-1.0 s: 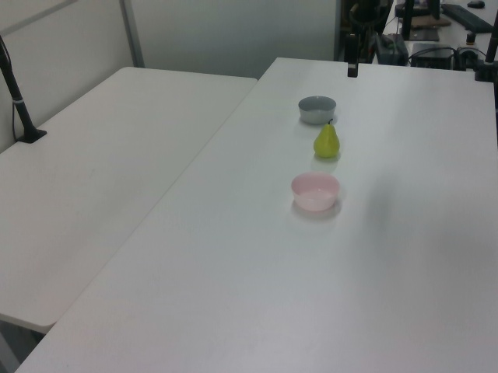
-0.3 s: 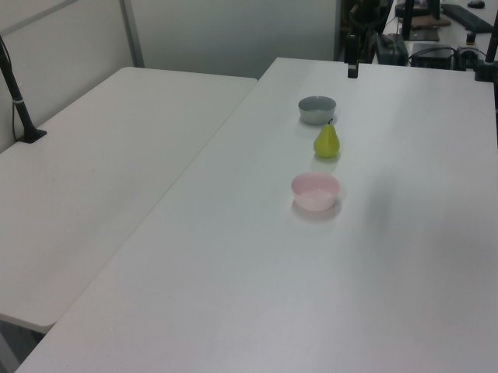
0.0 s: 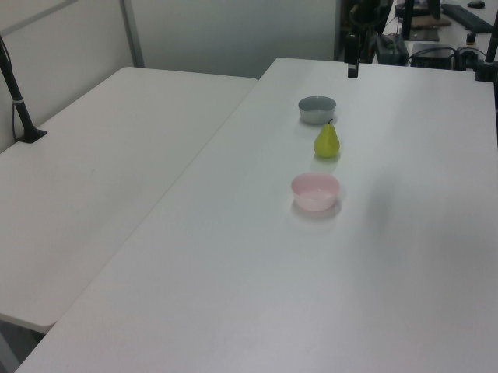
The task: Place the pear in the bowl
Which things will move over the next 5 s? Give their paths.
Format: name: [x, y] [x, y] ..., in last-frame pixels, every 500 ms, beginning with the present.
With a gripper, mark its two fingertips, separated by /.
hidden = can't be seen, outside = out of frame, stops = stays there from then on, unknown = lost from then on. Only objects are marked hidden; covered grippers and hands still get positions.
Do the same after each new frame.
green pear: [327, 142] [327, 142] [327, 142] [327, 142] [327, 142] [327, 142] [327, 142] [326, 135] [333, 92] [329, 91] [322, 114]
gripper: [363, 60]/[353, 77] [363, 59]/[353, 76] [342, 84]/[333, 101] [339, 110]/[331, 128] [336, 125]/[328, 143] [334, 132]/[326, 150] [333, 135]/[327, 150] [332, 128]/[326, 143] [340, 85]/[333, 100] [336, 83]/[329, 98] [326, 108]/[321, 125]

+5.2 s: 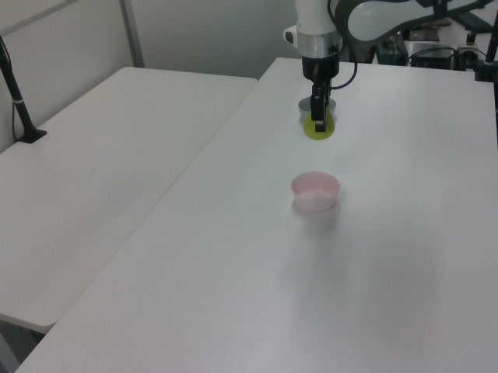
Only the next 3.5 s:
green pear: [319, 122] [322, 133] [321, 156] [319, 173] [320, 181] stops
gripper: [325, 112]/[321, 130] [328, 123]/[325, 142] [325, 152]/[323, 171] [321, 163]/[319, 182] [320, 168]/[318, 188] [320, 164]/[316, 187] [316, 148]/[311, 171] [340, 84]/[330, 104]

